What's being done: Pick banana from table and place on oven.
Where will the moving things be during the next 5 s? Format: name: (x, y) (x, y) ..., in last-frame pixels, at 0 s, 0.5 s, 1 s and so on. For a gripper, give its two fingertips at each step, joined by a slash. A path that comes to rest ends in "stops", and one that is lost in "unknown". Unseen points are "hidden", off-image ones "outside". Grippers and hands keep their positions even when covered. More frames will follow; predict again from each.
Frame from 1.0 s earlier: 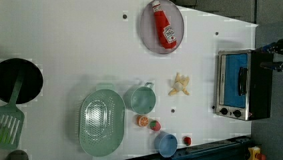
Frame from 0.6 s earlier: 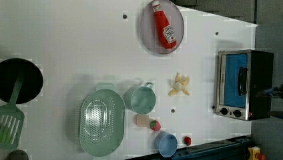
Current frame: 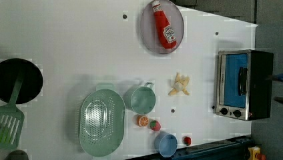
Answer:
peeled toy banana: (179, 85) (179, 85) (179, 85) (179, 85) (179, 85) (183, 82) (223, 83) (267, 74) (282, 76) (273, 86) (264, 89)
black two-finger gripper: (266, 78)/(273, 98) (208, 79)/(219, 96) (189, 76)/(200, 90) (174, 80)/(185, 93) (172, 85)/(177, 91) (177, 84)/(181, 88) (217, 83)/(221, 90) outside (278, 79)/(282, 85) (269, 85)/(273, 91) (268, 83)/(275, 94)

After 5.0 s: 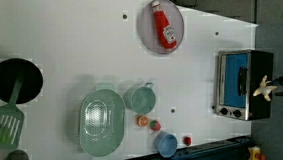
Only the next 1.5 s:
black two-finger gripper: (267, 84)/(275, 94) (280, 76)/(282, 89) outside (272, 63)/(279, 84)

